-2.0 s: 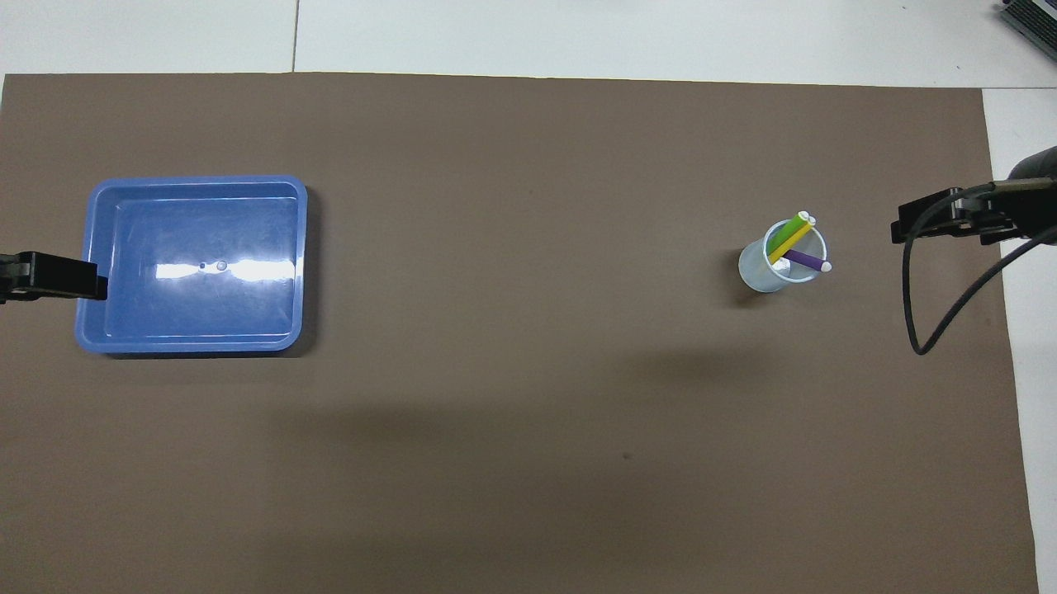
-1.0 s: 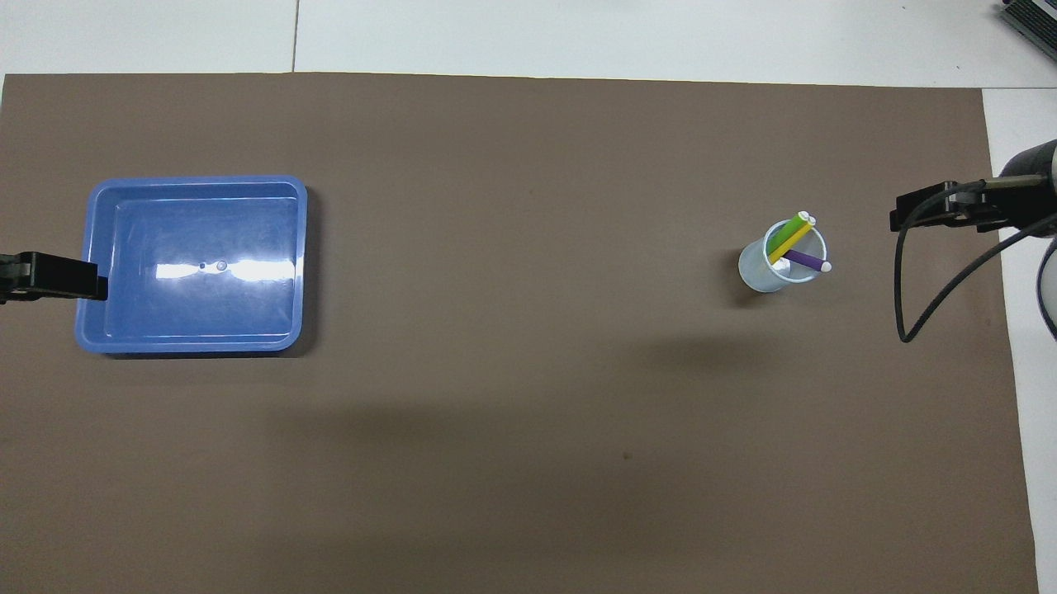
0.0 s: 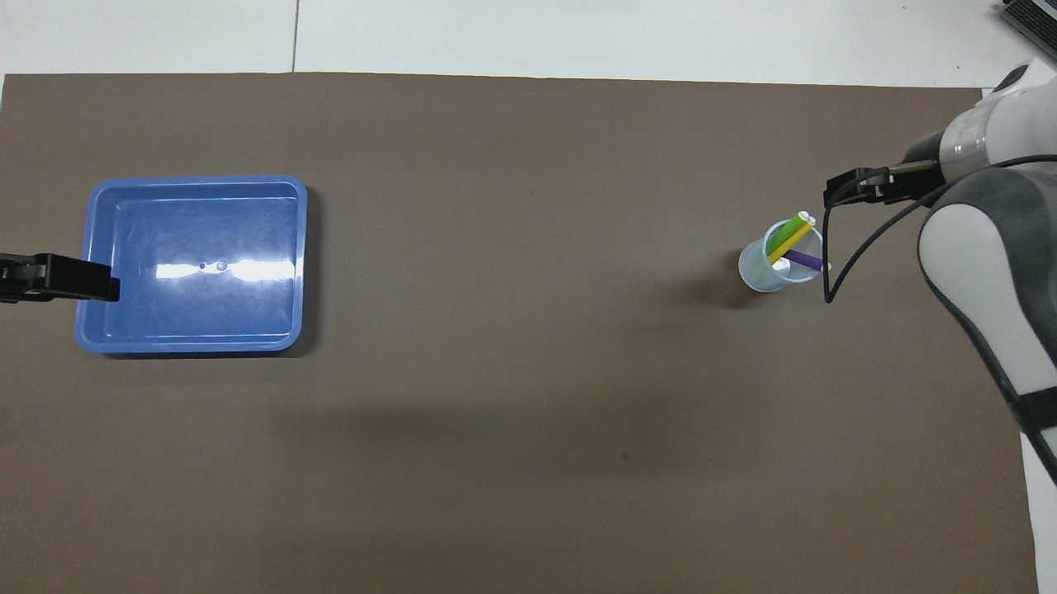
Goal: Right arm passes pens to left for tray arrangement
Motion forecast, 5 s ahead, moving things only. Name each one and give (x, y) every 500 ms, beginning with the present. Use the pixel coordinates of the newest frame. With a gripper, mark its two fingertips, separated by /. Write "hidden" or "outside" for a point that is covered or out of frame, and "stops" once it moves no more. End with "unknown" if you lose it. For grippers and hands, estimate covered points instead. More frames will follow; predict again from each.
robot's right gripper: (884, 195)/(828, 199) (835, 187)/(794, 192) (807, 204)/(770, 209) (802, 207)/(765, 213) (801, 214)/(768, 219) (801, 220)/(773, 224) (799, 221)/(778, 223) (800, 221)/(783, 223) stops

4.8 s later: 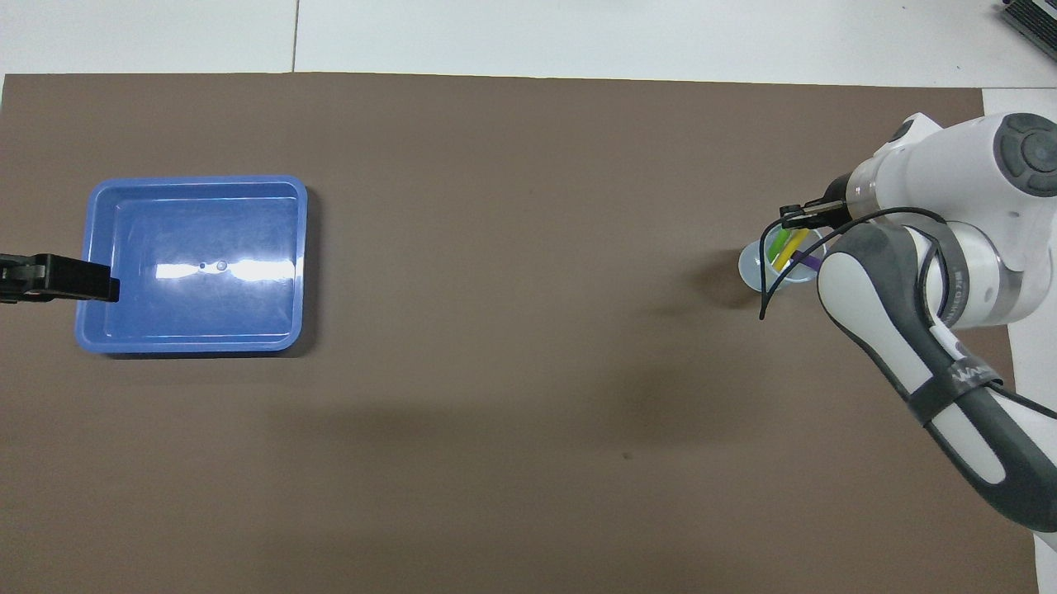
green pen: (780, 241) (792, 235) (823, 212) (752, 192) (687, 147) (625, 133) (570, 132) (532, 141) (517, 149) stops
robot's left gripper: (107, 289)/(11, 291) (106, 289)/(10, 291) (107, 287)/(11, 295) (175, 283)/(85, 316) (249, 287)/(185, 356) (353, 255)/(321, 345) (407, 185)/(416, 286) (480, 169)/(492, 264) (490, 128)/(512, 219) (499, 117)/(518, 198) (492, 113)/(509, 189)
robot's right gripper: (799, 221)/(787, 222) (811, 210)/(799, 212) (854, 179)/(840, 181) (790, 154)/(775, 157) (732, 120)/(719, 115) (665, 114)/(656, 102) (623, 130)/(617, 115) (581, 150)/(577, 133) (567, 159)/(564, 142) stops

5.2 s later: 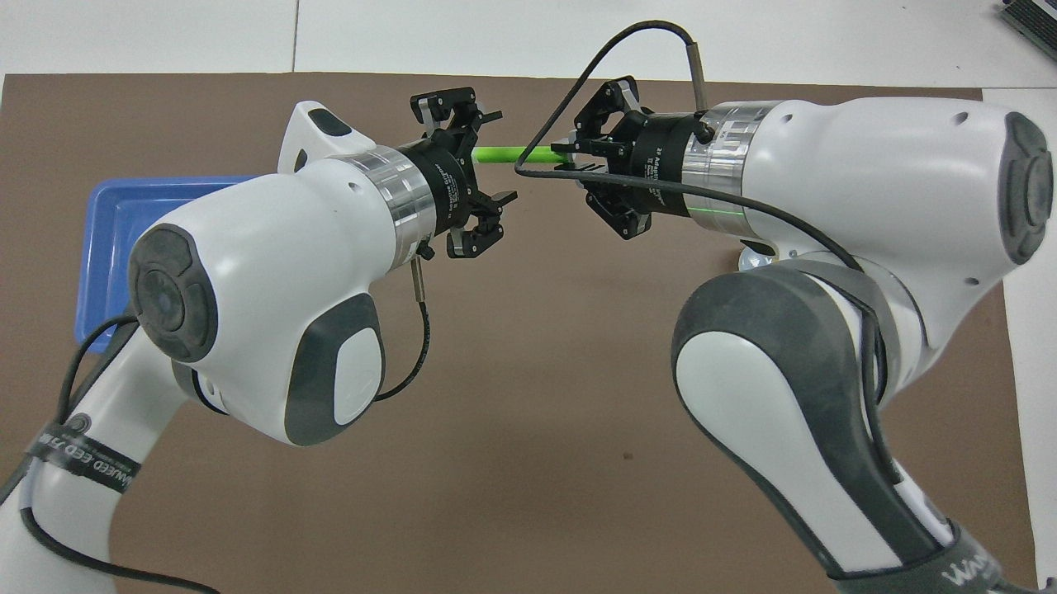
green pen: (510, 155) (507, 158) (507, 159) (505, 161) (505, 162) (505, 162) (505, 162) (506, 163) (508, 165) (506, 164) (479, 168)
robot's left gripper: (492, 114)/(507, 187) (496, 126)/(507, 181) (492, 142)/(499, 196) (486, 140)/(493, 197) (488, 141)/(495, 194) (491, 145)/(497, 187) (493, 140)/(499, 185) (494, 148)/(498, 175) (495, 153)/(497, 169) (496, 152)/(498, 168) (481, 151)/(482, 168)
robot's right gripper: (561, 165)/(558, 148) (557, 168)/(554, 151) (557, 168)/(554, 152) (557, 171)/(554, 154) (556, 171)/(553, 155) (555, 172)/(552, 155) (555, 172)/(552, 155) (555, 172)/(552, 156) (555, 173)/(552, 156) (564, 200)/(552, 128) (649, 206)/(623, 126)

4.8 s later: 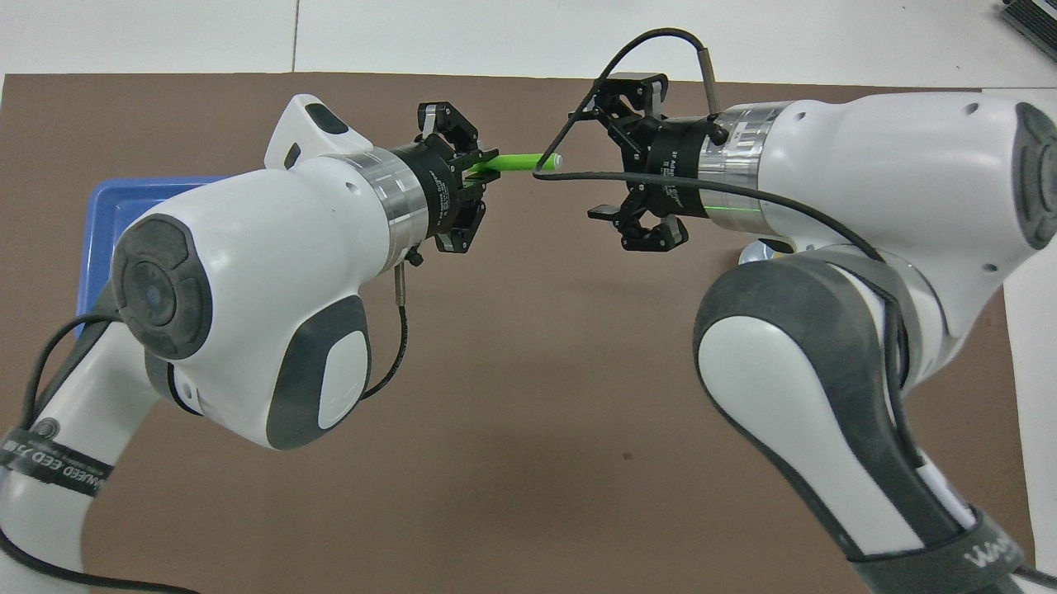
green pen: (500, 163) (443, 176) (368, 204) (267, 240) (159, 250) (114, 261) (103, 267) (122, 264) (136, 262) stops
robot's left gripper: (489, 151)/(491, 167) (433, 161)/(432, 177) (357, 184)/(351, 198) (258, 215)/(247, 224) (160, 234)/(146, 238) (112, 253)/(97, 254) (104, 260)/(90, 260) (145, 254)/(133, 255) (139, 250)/(128, 251) (149, 254)/(121, 256) (149, 238)/(85, 244)
robot's right gripper: (591, 207)/(575, 119) (766, 218)/(721, 162) (835, 260)/(775, 250) (856, 247)/(807, 256) (834, 261)/(796, 269) (821, 272)/(797, 278) (820, 273)/(798, 278) stops

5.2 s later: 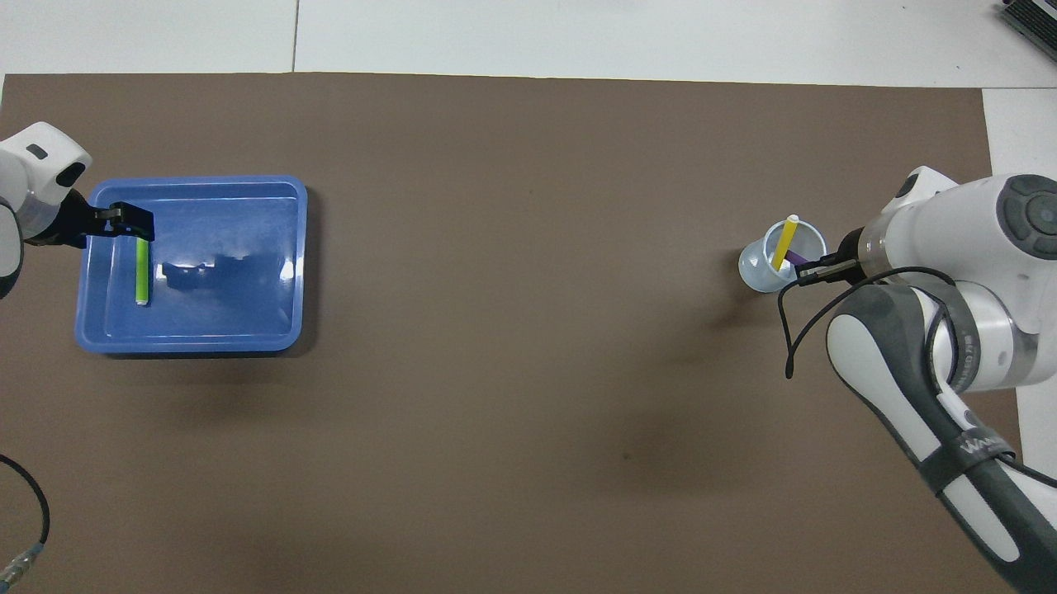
purple pen: (793, 257) (793, 257) (802, 253) (811, 259) (791, 232) (741, 194) (704, 176) (679, 180) (661, 205) (662, 217) (658, 223)
robot's left gripper: (144, 231)/(79, 239) (154, 221)/(91, 241) (248, 208)/(193, 255) (352, 215)/(313, 283) (453, 207)/(433, 287) (540, 188)/(541, 276) (604, 180)/(615, 270) (645, 173)/(660, 267) (653, 178)/(668, 269) (655, 185)/(668, 262) (656, 190)/(666, 257)
robot's right gripper: (818, 271)/(805, 274) (818, 271)/(806, 273) (837, 266)/(824, 269) (849, 274)/(836, 277) (836, 252)/(824, 252) (793, 219)/(782, 214) (751, 202)/(740, 196) (706, 206)/(694, 199) (697, 229)/(685, 223) (701, 242)/(688, 240) (701, 246)/(688, 245)

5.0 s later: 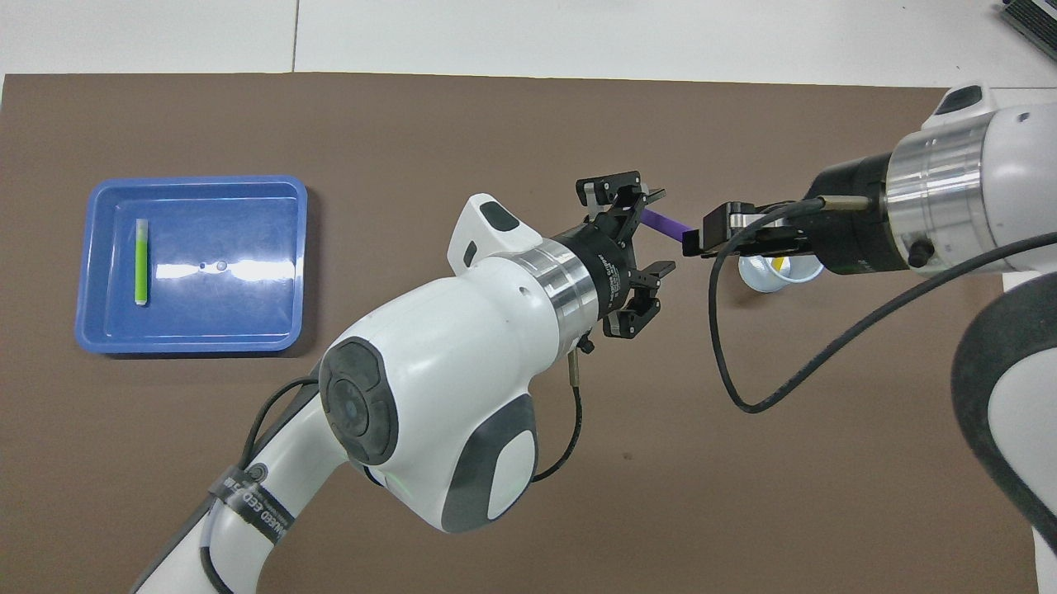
purple pen: (657, 223) (642, 235) (641, 237) (641, 239) (641, 239) (641, 242) (643, 248) (643, 248) (611, 246) (474, 237) (370, 251)
robot's left gripper: (656, 190)/(666, 257) (652, 189)/(662, 248) (655, 202)/(661, 260) (634, 201)/(639, 262) (637, 212)/(642, 267) (640, 221)/(642, 251) (642, 230)/(643, 247) (642, 230)/(643, 246) (612, 229)/(613, 245) (476, 219)/(473, 234) (361, 237)/(354, 249)
robot's right gripper: (700, 247)/(687, 245) (679, 256)/(665, 256) (679, 257)/(665, 256) (680, 262)/(667, 260) (681, 262)/(667, 260) (681, 264)/(667, 262) (684, 262)/(669, 259) (751, 251)/(688, 234) (905, 210)/(830, 216) (880, 214)/(819, 229) (842, 208)/(802, 222)

